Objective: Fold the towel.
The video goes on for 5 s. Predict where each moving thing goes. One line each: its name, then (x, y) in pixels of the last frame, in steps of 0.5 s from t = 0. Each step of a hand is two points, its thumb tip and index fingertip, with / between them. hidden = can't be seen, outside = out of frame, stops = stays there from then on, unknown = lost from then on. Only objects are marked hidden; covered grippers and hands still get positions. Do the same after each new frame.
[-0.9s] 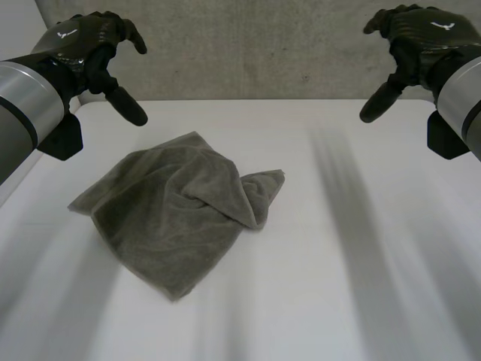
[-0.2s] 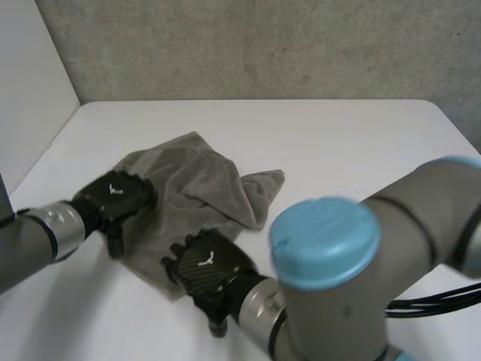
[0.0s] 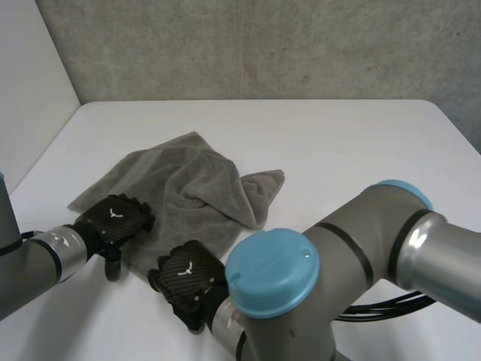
gray towel: (174, 207) (174, 207) (176, 198) (179, 199) (186, 201) (197, 210) (202, 214) (195, 211) (185, 208) (205, 169) (221, 104)
left robot hand: (113, 278)/(149, 228) (115, 275)/(149, 227) (116, 275)/(150, 227) (139, 255)/(156, 229) (146, 246)/(160, 228) (151, 239)/(163, 225) (142, 213)/(155, 202) (123, 189)/(137, 178) (101, 173)/(117, 163) (97, 140)/(112, 124) (111, 45)/(120, 31)
right robot hand: (195, 329)/(155, 286) (179, 302)/(150, 269) (186, 266)/(162, 233) (233, 237)/(218, 210) (274, 217)/(261, 195) (304, 230)/(286, 187) (298, 280)/(277, 214) (272, 291)/(256, 236) (245, 270)/(236, 240) (276, 152)/(257, 130) (292, 39)/(276, 23)

